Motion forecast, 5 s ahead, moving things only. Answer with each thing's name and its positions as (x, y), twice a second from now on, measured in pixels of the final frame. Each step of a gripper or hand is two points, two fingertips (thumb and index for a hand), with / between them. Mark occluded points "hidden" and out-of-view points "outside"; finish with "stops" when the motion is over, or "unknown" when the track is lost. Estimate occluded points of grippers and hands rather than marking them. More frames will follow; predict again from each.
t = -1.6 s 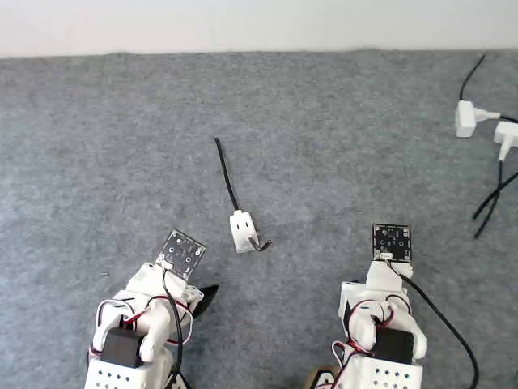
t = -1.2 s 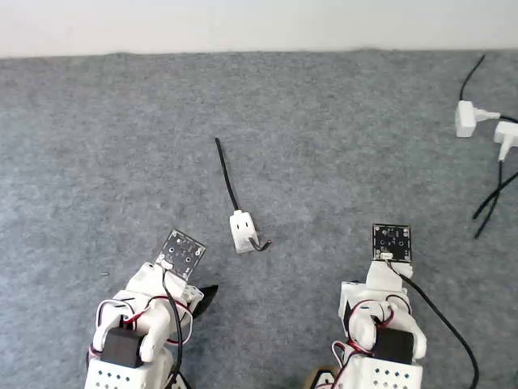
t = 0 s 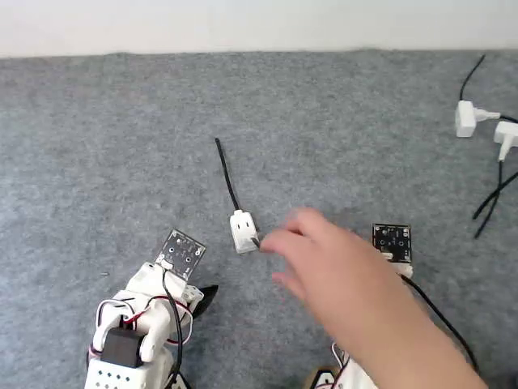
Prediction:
white socket with black cord: (240, 222) (242, 226) (243, 230) stops
white plug with black cord: (252, 241) (339, 222) (427, 202) (451, 192) (382, 197) (340, 200) stops
white socket with black cord: (465, 112) (465, 112) (465, 112) (466, 112) (467, 111) (467, 111) (467, 111) (467, 111) (464, 123) (461, 133) (457, 132)
white plug with black cord: (491, 116) (491, 116) (491, 116) (492, 115) (492, 114) (493, 113) (493, 113) (493, 113) (492, 129) (475, 144) (396, 157)
white socket with black cord: (507, 134) (507, 134) (507, 134) (509, 132) (511, 129) (511, 126) (506, 124) (490, 162) (478, 165) (468, 167) (466, 169)
white plug with black cord: (501, 164) (501, 164) (501, 164) (503, 165) (508, 167) (509, 165) (501, 159) (379, 165) (368, 165) (359, 166) (359, 166)
white socket with black cord: (497, 191) (497, 191) (497, 191) (497, 189) (498, 184) (498, 180) (497, 180) (497, 180) (497, 180) (498, 179) (503, 176)
hand on the right: (274, 276)/(261, 246) outside outside outside outside (505, 142)/(512, 133) (497, 143)/(502, 126) (439, 137)/(428, 133) (460, 140)/(454, 131) (477, 142)/(474, 130) outside

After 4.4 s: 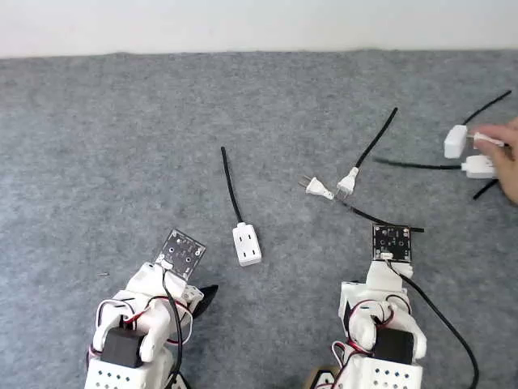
white socket with black cord: (462, 133) (457, 132) (453, 131) stops
white plug with black cord: (490, 142) (412, 154) (333, 167) (286, 174) stops
white socket with black cord: (468, 167) (467, 169) (465, 170) (464, 171) (463, 169) (463, 169) (462, 169) (460, 170) (457, 170) stops
white socket with black cord: (497, 180) (502, 177) (507, 174) (507, 174) (503, 176) (502, 177) (501, 178) (497, 183) (492, 188) stops
white plug with black cord: hidden hidden hidden hidden hidden (406, 145) (347, 160) stops
hand on the right: (477, 142)/(474, 130) outside outside outside outside (424, 142)/(464, 77) outside outside outside outside outside

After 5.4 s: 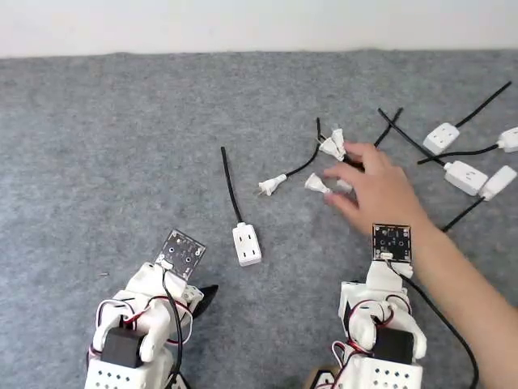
white plug with black cord: (337, 197) (460, 158) (514, 151) stops
white socket with black cord: (450, 130) (486, 120) (502, 109) stops
white socket with black cord: (490, 191) (498, 209) hidden hidden hidden hidden hidden hidden hidden hidden hidden
white plug with black cord: (346, 160) (456, 132) hidden hidden hidden hidden hidden hidden hidden hidden hidden
white socket with black cord: (500, 144) (512, 148) hidden hidden hidden hidden hidden hidden hidden hidden hidden
white plug with black cord: (341, 146) (455, 126) hidden hidden hidden hidden hidden hidden hidden hidden hidden
hand on the right: (326, 197)/(325, 172) (451, 164)/(452, 137) outside outside outside outside outside outside outside outside outside

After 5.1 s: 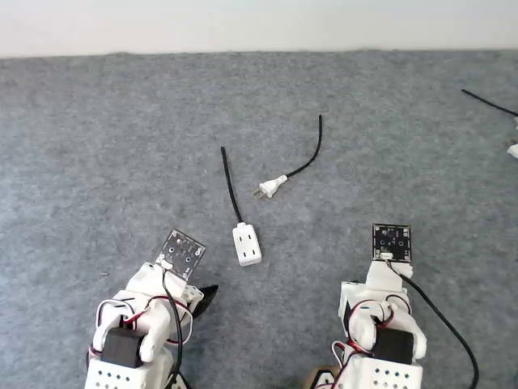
left gripper: (172, 262)/(218, 285) (154, 243)/(204, 262) (167, 227)/(208, 257) (187, 220)/(223, 257) (207, 213)/(238, 258) (227, 206)/(253, 259) (190, 189)/(233, 225) (159, 173)/(215, 193) (143, 165)/(203, 177) (135, 166)/(194, 178) (129, 166)/(188, 179)
right gripper: (364, 282)/(388, 282) (362, 265)/(385, 267) (359, 266)/(382, 263) (350, 253)/(371, 246) (340, 241)/(359, 230) (330, 229)/(348, 214) (332, 227)/(349, 212) (317, 227)/(328, 208) (290, 221)/(290, 194) (282, 206)/(277, 178) (280, 203)/(273, 176)

